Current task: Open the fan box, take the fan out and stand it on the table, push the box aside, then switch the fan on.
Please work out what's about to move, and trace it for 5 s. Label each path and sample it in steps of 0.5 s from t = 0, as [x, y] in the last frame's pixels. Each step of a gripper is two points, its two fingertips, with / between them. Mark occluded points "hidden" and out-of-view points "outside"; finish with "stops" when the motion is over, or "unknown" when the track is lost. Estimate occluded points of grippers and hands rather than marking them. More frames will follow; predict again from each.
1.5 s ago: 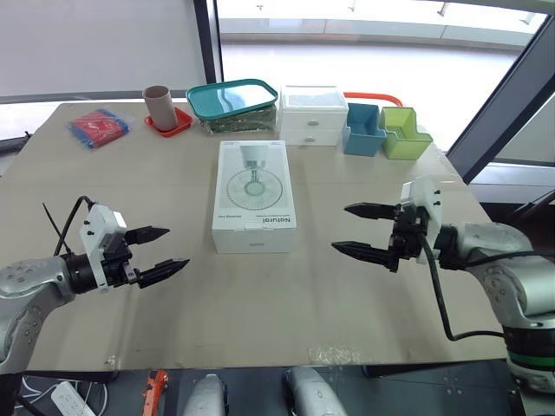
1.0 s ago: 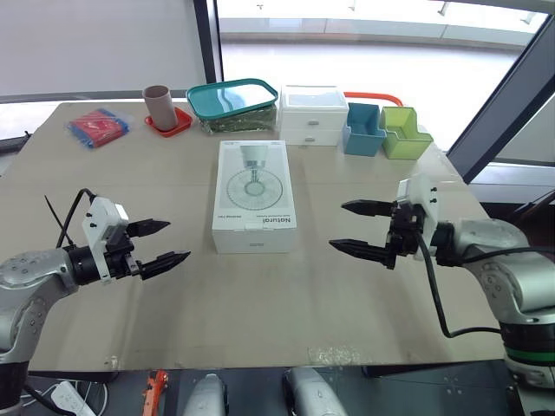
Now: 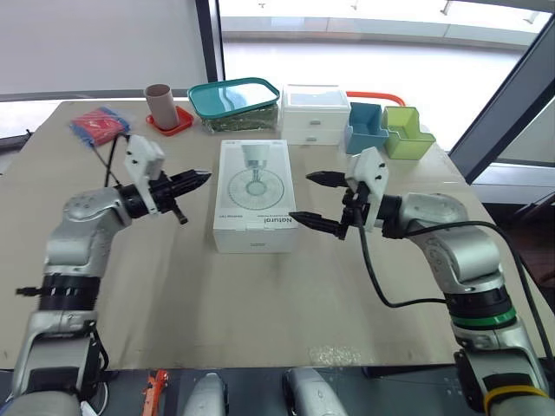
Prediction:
left gripper: [209, 172]/[212, 174] [216, 176]/[219, 179] [224, 180]/[226, 183] [229, 183]/[231, 185] [231, 183]/[233, 186] [233, 184]/[235, 187] [234, 185]/[237, 188] [236, 187]/[239, 189] stops
right gripper: [305, 176]/[288, 213] [289, 181]/[274, 220] [273, 187]/[260, 227] [263, 192]/[253, 232] [265, 194]/[254, 232] [269, 185]/[254, 221] [282, 172]/[265, 204] [305, 174]/[290, 197] [304, 203]/[294, 223] [291, 231]/[285, 252] [292, 254]/[288, 276]

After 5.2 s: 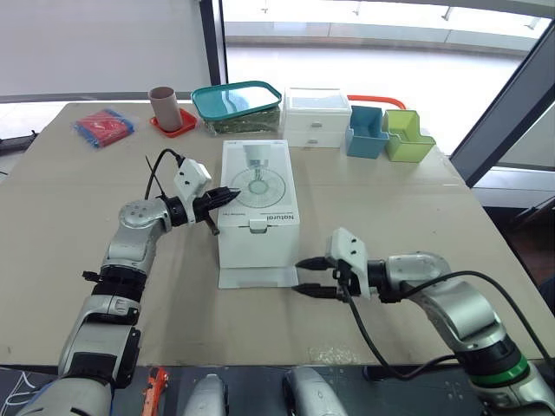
left gripper: [238, 189]/[241, 192] [240, 189]/[243, 192] [240, 191]/[243, 193] [236, 197]/[238, 199] [232, 203]/[234, 205] [214, 194]/[217, 198] [222, 194]/[224, 197] [234, 195]/[235, 198] [235, 196]/[237, 198] stops
right gripper: [295, 265]/[291, 288] [299, 259]/[294, 279] [297, 255]/[291, 275] [291, 255]/[285, 278] [285, 228]/[279, 249] [278, 210]/[269, 227] [276, 206]/[266, 219] [275, 204]/[264, 215] [271, 210]/[262, 221] [273, 228]/[271, 231] [289, 238]/[287, 241]

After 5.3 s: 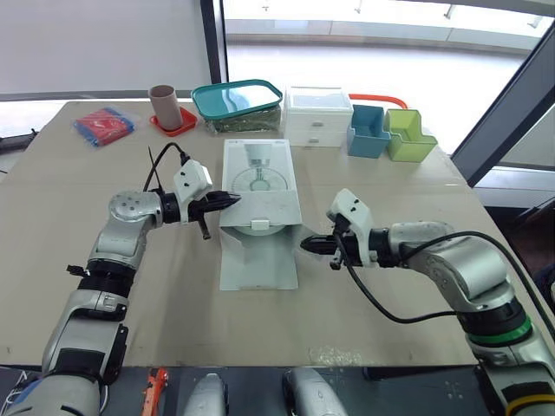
left gripper: [239, 195]/[241, 198] [239, 195]/[241, 198] [239, 195]/[241, 198] [239, 195]/[241, 198] [238, 195]/[240, 198] [242, 207]/[244, 210] [246, 218]/[247, 221] [243, 233]/[245, 237] [207, 239]/[208, 242] [211, 224]/[212, 227] [206, 223]/[208, 225]
right gripper: [301, 243]/[299, 245] [304, 230]/[304, 232] [299, 225]/[297, 228] [310, 229]/[309, 232] [295, 196]/[294, 198] [291, 198]/[290, 201] [288, 201]/[286, 204] [285, 202]/[284, 205] stops

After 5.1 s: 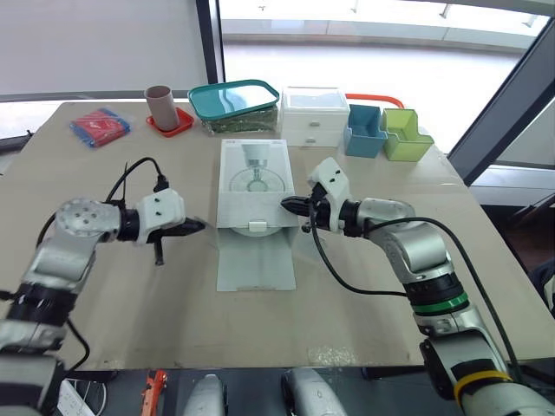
left gripper: [205, 224]/[206, 226] [233, 237]/[235, 240] [251, 245]/[252, 248] [253, 244]/[255, 247] [259, 239]/[260, 241] [262, 243]/[264, 246] [261, 235]/[262, 238] [259, 229]/[261, 232] stops
right gripper: [281, 201]/[280, 204] [276, 203]/[275, 206] [272, 205]/[271, 208] [272, 206]/[271, 208] [273, 206]/[272, 209] [273, 206]/[272, 209] [273, 206]/[272, 209] [273, 206]/[272, 209] [271, 208]/[270, 210] stops

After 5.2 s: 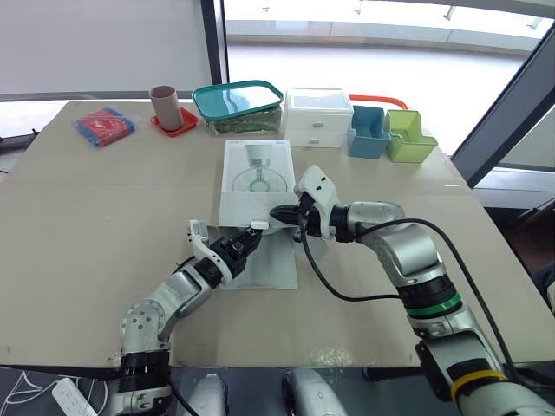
mint green desk fan: [258, 205] [253, 216] [249, 229] [250, 236] [251, 234] [253, 234] [253, 233] [254, 235] [250, 247] [246, 257] [245, 260]
left gripper: [261, 224]/[263, 229] [252, 242]/[252, 247] [242, 262]/[241, 267] [231, 261]/[230, 266] [219, 249]/[219, 256] [216, 246]/[216, 252] [221, 237]/[221, 244] [225, 240]/[224, 247] [221, 259]/[220, 266] [215, 274]/[214, 280] [189, 265]/[195, 275]

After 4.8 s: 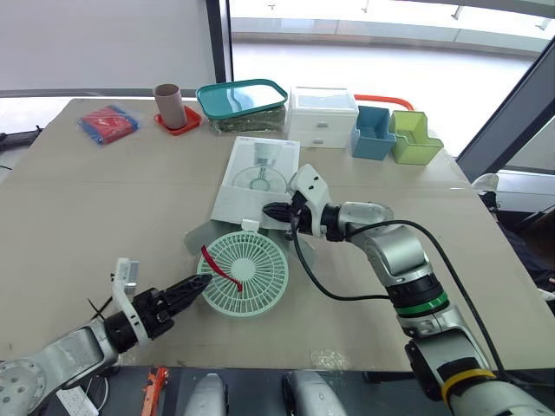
mint green desk fan: [245, 259] [245, 260] [245, 261] [245, 261] [245, 260] [247, 259] [248, 263] [249, 284] [248, 294] [247, 291] [244, 283]
left gripper: [212, 275]/[212, 278] [155, 250]/[171, 270] [151, 235]/[170, 276] [184, 247]/[190, 289] [201, 255]/[202, 289] [211, 263]/[210, 291] [219, 273]/[215, 297] [216, 292]/[210, 321] [213, 299]/[207, 334] [209, 293]/[208, 330] [203, 284]/[210, 320]
right gripper: [263, 207]/[262, 210] [260, 197]/[259, 200] [281, 227]/[280, 231] [293, 252]/[293, 256] [293, 254]/[293, 258] [294, 252]/[294, 256] [294, 250]/[294, 254] [293, 249]/[293, 252] [295, 247]/[295, 250] [300, 244]/[300, 248] [305, 241]/[305, 245]

